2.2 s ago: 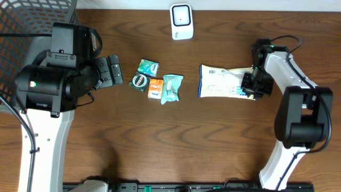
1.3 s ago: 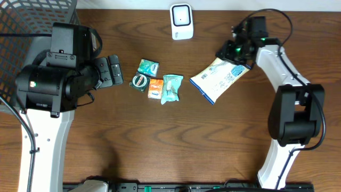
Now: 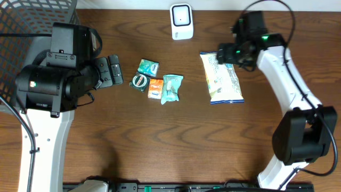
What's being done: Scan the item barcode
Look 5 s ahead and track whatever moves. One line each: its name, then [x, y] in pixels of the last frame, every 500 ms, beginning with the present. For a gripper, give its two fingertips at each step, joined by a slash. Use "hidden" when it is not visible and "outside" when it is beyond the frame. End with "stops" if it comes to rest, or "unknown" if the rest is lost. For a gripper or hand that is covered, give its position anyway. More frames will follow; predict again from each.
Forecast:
white and yellow snack bag: [222, 77] [222, 78] [223, 80] [223, 81] [222, 81] [222, 81] [220, 82] [214, 83] [207, 68] [203, 37] [193, 46]
robot's right gripper: [217, 56]/[239, 59] [222, 76]/[228, 77] [227, 76]/[233, 77] [220, 94]/[224, 94] [217, 99]/[220, 99] [229, 64]/[251, 68] [218, 74]/[237, 78] [211, 79]/[211, 79] [208, 65]/[209, 65] [202, 31]/[202, 31] [183, 46]/[183, 46]

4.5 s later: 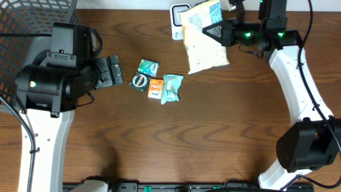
white and yellow snack bag: [204, 36] [193, 45] [186, 52] [197, 55] [209, 58] [216, 65] [222, 73] [213, 86] [213, 87] [210, 90] [210, 90]
robot's right gripper: [203, 30]/[203, 30] [182, 46]/[183, 46] [186, 47]/[186, 47] [187, 47]/[187, 47] [205, 51]/[205, 52] [240, 54]/[240, 54] [228, 71]/[232, 69] [192, 92]/[208, 84] [218, 69]/[224, 69] [212, 88]/[212, 88] [212, 67]/[232, 66]

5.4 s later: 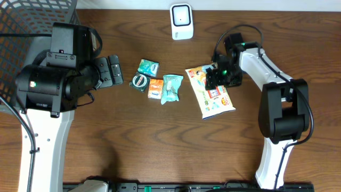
white and yellow snack bag: [210, 91] [207, 89] [197, 38] [185, 12] [198, 15] [281, 41] [310, 54] [321, 64] [331, 74] stops
robot's right gripper: [207, 88]/[223, 86] [208, 87]/[208, 87] [192, 21]/[192, 21] outside [197, 7]/[197, 7] [295, 35]/[295, 36] [323, 59]/[340, 73] [270, 59]/[281, 74] [204, 73]/[222, 81] [169, 81]/[190, 84] [169, 88]/[190, 90]

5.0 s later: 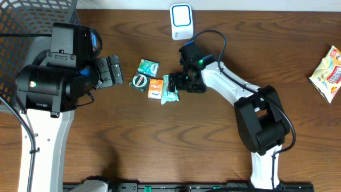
teal wipes packet: [171, 89] [189, 92] [193, 93] [193, 93] [193, 93] [193, 94] [193, 96] [193, 96] [193, 96] [193, 96] [193, 93]
robot's right gripper: [169, 88]/[190, 90] [190, 95]/[211, 95] [187, 90]/[204, 86] [187, 93]/[199, 90] [183, 94]/[193, 91] [182, 96]/[192, 92] [190, 97]/[190, 97] [194, 84]/[196, 84] [183, 99]/[192, 95] [188, 102]/[196, 99] [189, 89]/[189, 89]

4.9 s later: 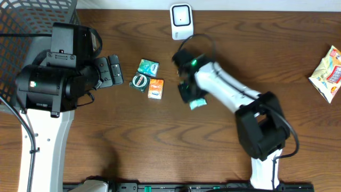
teal wipes packet: [194, 95] [189, 86] [201, 95] [207, 95] [214, 92] [218, 90] [218, 90] [221, 85] stops
robot's right gripper: [192, 97]/[192, 97] [186, 91]/[187, 91] [201, 98]/[203, 100] [214, 86]/[222, 89] [214, 100]/[215, 100] [224, 79]/[228, 79] [207, 104]/[207, 104] [232, 85]/[232, 85] [213, 80]/[218, 81] [223, 89]/[228, 91] [225, 78]/[236, 82]

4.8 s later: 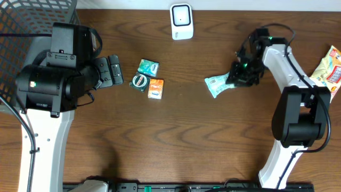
teal wipes packet: [221, 84] [221, 85] [220, 85] [220, 83] [217, 82] [213, 66] [209, 58] [205, 58] [200, 57] [193, 62] [197, 69]
robot's right gripper: [227, 82]/[233, 84] [221, 80]/[236, 87] [221, 78]/[232, 88] [219, 74]/[228, 84] [218, 83]/[218, 83] [215, 72]/[215, 72] [201, 57]/[201, 57] [198, 60]/[198, 60] [198, 61]/[198, 61] [190, 66]/[190, 66] [193, 72]/[193, 72]

